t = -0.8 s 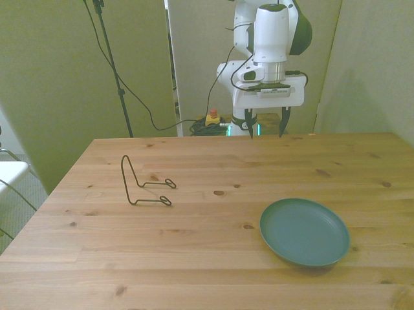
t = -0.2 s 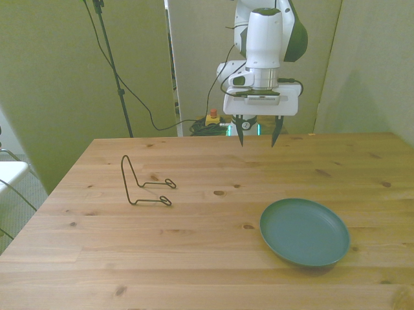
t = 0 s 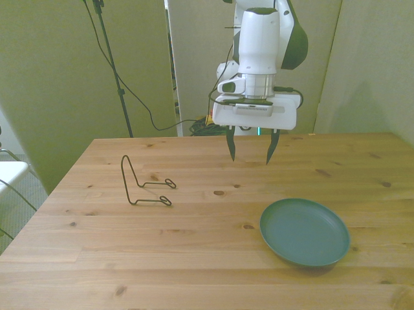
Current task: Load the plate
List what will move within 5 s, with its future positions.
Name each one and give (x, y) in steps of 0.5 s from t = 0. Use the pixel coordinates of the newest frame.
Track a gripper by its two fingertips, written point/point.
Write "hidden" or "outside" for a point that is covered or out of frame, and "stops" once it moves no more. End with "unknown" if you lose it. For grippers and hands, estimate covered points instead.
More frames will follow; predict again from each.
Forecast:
teal plate: (305, 232) (305, 232) (305, 232) (305, 232) (305, 232) (305, 232) (305, 232) (302, 225) (298, 213) (293, 200) (268, 162)
robot gripper: (234, 161)/(267, 165) (213, 187)/(248, 191) (228, 203)/(263, 203) (239, 218)/(274, 216) (248, 222)/(282, 219) (256, 227)/(290, 222) (263, 228)/(287, 224) (263, 219)/(279, 216) (260, 204)/(270, 202) (256, 188)/(261, 188) (235, 144)/(237, 144)

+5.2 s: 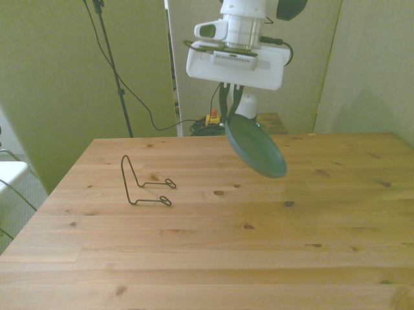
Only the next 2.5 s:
teal plate: (256, 146) (186, 145) (143, 134) (134, 150) (139, 161) (141, 164)
robot gripper: (224, 125)/(227, 125) (162, 120)/(165, 121) (119, 107)/(121, 108) (111, 124)/(113, 125) (117, 134)/(119, 136) (119, 138)/(121, 139)

